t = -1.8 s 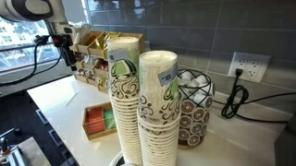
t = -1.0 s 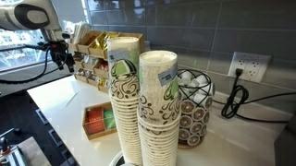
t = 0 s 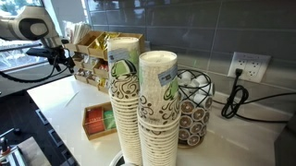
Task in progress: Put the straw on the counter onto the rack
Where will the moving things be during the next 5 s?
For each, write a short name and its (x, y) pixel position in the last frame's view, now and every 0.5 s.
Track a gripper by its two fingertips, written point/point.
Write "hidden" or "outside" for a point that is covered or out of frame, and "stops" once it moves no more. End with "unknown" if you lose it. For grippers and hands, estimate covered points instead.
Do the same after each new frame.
gripper: (73, 73)/(61, 72) (70, 78)/(56, 77) (68, 80)/(54, 80) (73, 86)/(59, 87) (78, 89)/(65, 90) (79, 91)/(74, 92) (80, 92)/(73, 92) (78, 92)/(77, 93) stops

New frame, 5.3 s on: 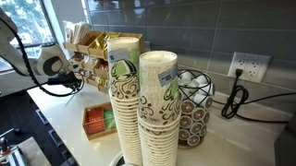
white wrapped straw: (71, 99) (71, 99) (71, 99) (71, 94) (68, 76) (66, 68) (68, 56) (68, 43) (68, 35) (67, 31) (68, 29)
gripper: (79, 91)/(75, 91) (78, 92)/(74, 92) (77, 92)/(76, 92) (76, 89)/(75, 89) (70, 71)/(70, 71) (69, 67)/(69, 67) (69, 51)/(68, 52) (63, 36)/(63, 36) (64, 26)/(64, 26) (63, 19)/(62, 19) (63, 18)/(63, 18)

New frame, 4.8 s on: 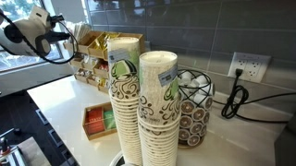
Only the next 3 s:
white wrapped straw: (67, 28) (70, 31) (72, 32) stops
gripper: (62, 17)/(61, 17) (67, 21)/(67, 21) (71, 20)/(64, 22) (68, 22)/(56, 24) (64, 28)/(51, 30) (60, 31)/(45, 34) (56, 32)/(40, 34)

